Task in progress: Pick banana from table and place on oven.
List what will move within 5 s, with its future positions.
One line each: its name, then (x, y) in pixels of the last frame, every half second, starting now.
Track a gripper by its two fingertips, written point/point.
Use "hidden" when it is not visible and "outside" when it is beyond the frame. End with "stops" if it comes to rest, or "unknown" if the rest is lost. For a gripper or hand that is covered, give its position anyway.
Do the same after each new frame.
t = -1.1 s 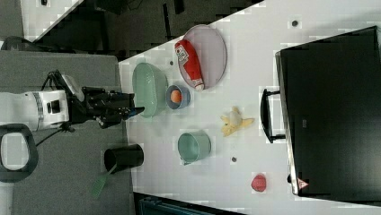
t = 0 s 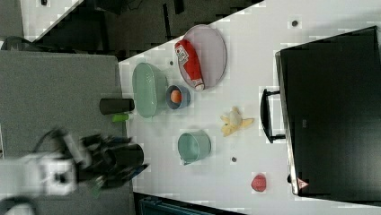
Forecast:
yellow plush peeled banana: (236, 122) (236, 122) (236, 122) (235, 124) (231, 126) (205, 126) (180, 127) (182, 127) (203, 127) (231, 128) (289, 130)
black robot gripper: (132, 139)/(149, 165) (173, 125)/(189, 147) (205, 118)/(218, 136) (220, 122)/(232, 135) (229, 126)/(238, 134) (202, 126)/(211, 133) (174, 125)/(184, 132) (176, 126)/(186, 133) (196, 127)/(207, 136) (225, 128)/(237, 139) (285, 129)/(298, 140)

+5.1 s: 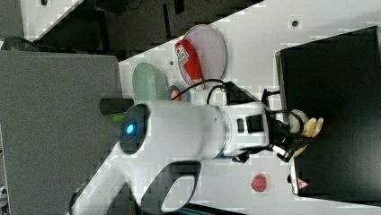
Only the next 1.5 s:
black robot gripper: (299, 129)/(313, 140) (259, 120)/(278, 132) (219, 111)/(243, 124) (197, 106)/(224, 120)

